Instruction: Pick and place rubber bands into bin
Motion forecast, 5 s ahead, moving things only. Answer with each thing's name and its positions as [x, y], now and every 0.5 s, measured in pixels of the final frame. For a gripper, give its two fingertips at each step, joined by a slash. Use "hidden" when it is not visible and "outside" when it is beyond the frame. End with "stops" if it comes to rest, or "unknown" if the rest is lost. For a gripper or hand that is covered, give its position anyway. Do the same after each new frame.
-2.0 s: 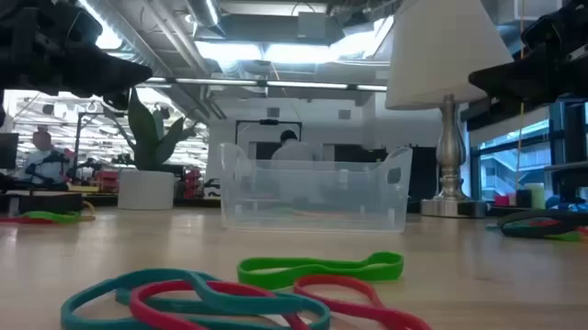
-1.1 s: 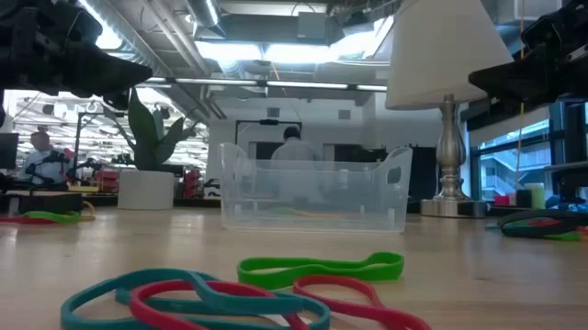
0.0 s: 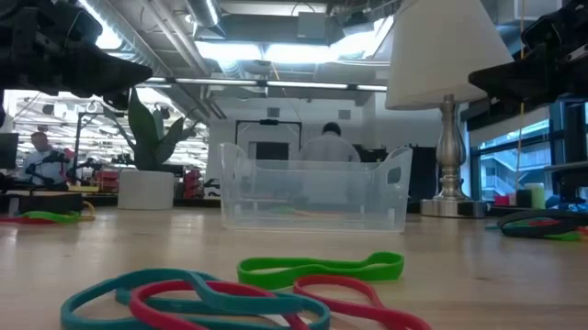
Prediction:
small black block: [300, 203] [300, 203] [300, 203] [300, 203] [300, 203] [300, 203] [300, 203] [300, 203] [301, 185] [303, 143] [304, 115]
robot's right gripper: [471, 78]/[470, 78] [471, 74]/[470, 75] [440, 55]/[440, 55] [332, 46]/[332, 46] [262, 101]/[263, 101] [292, 175]/[295, 175] [291, 197]/[302, 197] [295, 202]/[296, 202] [292, 166]/[292, 166] [297, 115]/[297, 115] [294, 116]/[294, 116]

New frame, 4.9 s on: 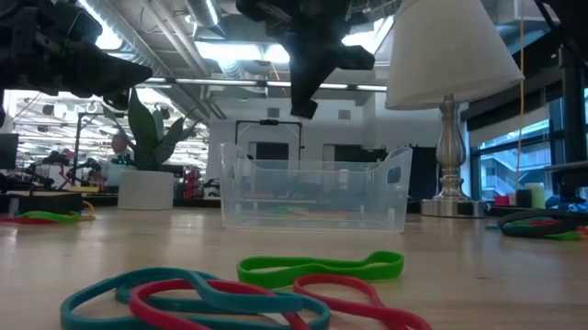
small black block: [304, 108] [305, 144] [306, 179] [307, 214] stops
robot's left gripper: [150, 73]/[150, 73] [150, 73]/[150, 73] [150, 73]/[150, 73] [150, 73]/[150, 72] [150, 71]/[150, 70] [152, 56]/[152, 56] [197, 63]/[197, 62] [264, 27]/[264, 26] [259, 60]/[259, 60] [127, 90]/[128, 90] outside
robot's right gripper: [298, 107]/[298, 107] [295, 176]/[295, 176] [293, 177]/[307, 178] [306, 175]/[324, 176] [337, 91]/[338, 91] [393, 74]/[393, 74] [475, 91]/[474, 92] [483, 88]/[483, 89] stops

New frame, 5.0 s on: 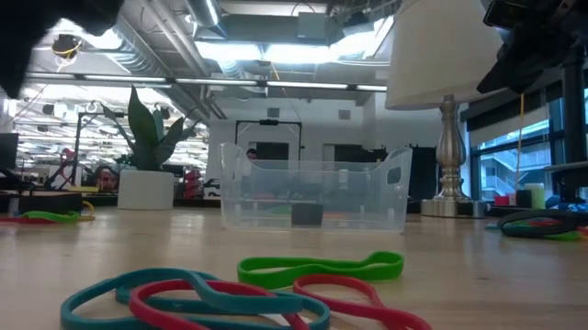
robot's right gripper: [480, 89]/[480, 90] [480, 89]/[479, 90] [478, 87]/[478, 88] [473, 90]/[473, 91] [465, 105]/[465, 106] stops

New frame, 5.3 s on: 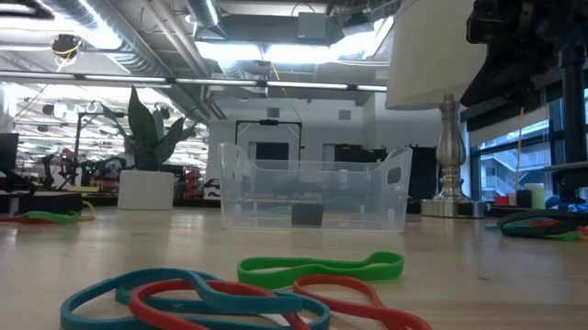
yellow rubber band: hidden hidden hidden [130, 103] [217, 134] [325, 173] [338, 198] [332, 212] [330, 219] stops
robot's left gripper: outside outside outside outside [295, 13]/[295, 12] [337, 124]/[337, 124] [321, 179]/[321, 179] [311, 195]/[313, 194] [310, 141]/[316, 138] [290, 98]/[290, 98] [197, 87]/[197, 87]
robot's right gripper: [463, 103]/[463, 104] [461, 101]/[461, 102] [461, 100]/[460, 101] [458, 97]/[458, 98] [458, 97]/[458, 98] [459, 98]/[458, 99] [459, 99]/[459, 99] [460, 100]/[459, 101] [457, 97]/[457, 98] [447, 81]/[447, 81] [570, 89]/[570, 89]

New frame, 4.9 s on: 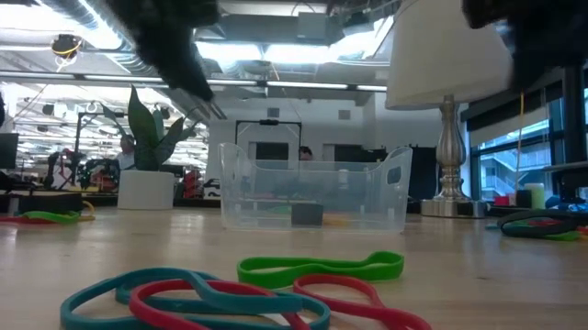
teal rubber band: hidden hidden hidden hidden hidden hidden hidden [505, 82] [327, 89] [303, 144] [293, 198]
robot's left gripper: [209, 96]/[209, 96] [179, 60]/[179, 60] [182, 60]/[182, 59] [185, 62]/[185, 62] [185, 62]/[185, 62] [184, 63]/[184, 62] [183, 60]/[183, 60] [183, 61]/[183, 61] [181, 60]/[180, 60] [169, 72]/[169, 72] [169, 72]/[169, 72]
robot's right gripper: [523, 92]/[523, 92] outside outside outside outside outside outside [493, 9]/[493, 9] [315, 31]/[315, 31] [290, 99]/[290, 99] [295, 170]/[295, 170]

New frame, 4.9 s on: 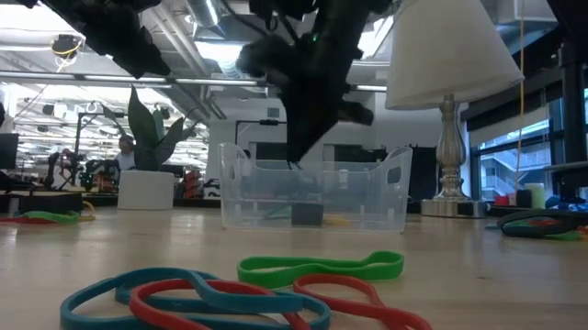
teal rubber band: [293, 197] [292, 202] [291, 206] stops
robot's left gripper: [169, 72]/[169, 72] [169, 72]/[169, 72] [169, 72]/[169, 72] [179, 83]/[179, 83] [230, 88]/[230, 88] [274, 123]/[274, 123] [280, 171]/[285, 170] [277, 188]/[281, 188] [273, 210]/[278, 210] [277, 213]/[278, 213] [267, 175]/[267, 175]
robot's right gripper: [292, 162]/[292, 162] [296, 174]/[305, 177] [307, 145]/[318, 148] [368, 84]/[369, 85] [428, 82]/[428, 83] [427, 96]/[427, 97] [424, 98]/[425, 99] [419, 93]/[419, 95] stops

